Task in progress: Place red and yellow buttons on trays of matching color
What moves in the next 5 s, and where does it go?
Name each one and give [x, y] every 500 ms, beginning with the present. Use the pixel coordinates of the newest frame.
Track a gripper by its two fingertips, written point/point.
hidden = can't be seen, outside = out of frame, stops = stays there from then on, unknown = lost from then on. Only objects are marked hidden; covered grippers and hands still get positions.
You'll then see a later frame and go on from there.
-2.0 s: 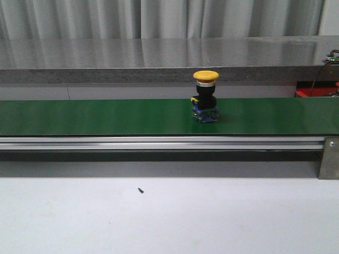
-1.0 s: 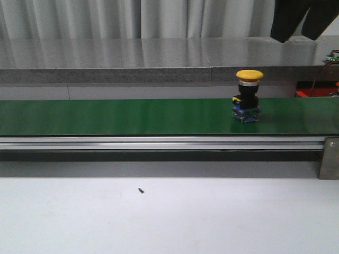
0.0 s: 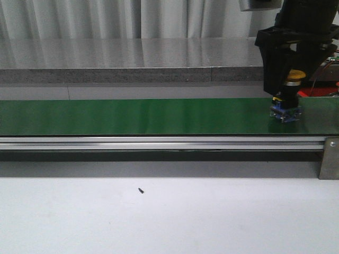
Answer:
yellow push button: [288, 96] [316, 80] hidden hidden hidden hidden hidden hidden hidden hidden hidden
robot's right gripper: [267, 88]/[290, 84] [302, 91]/[319, 89] outside outside stops

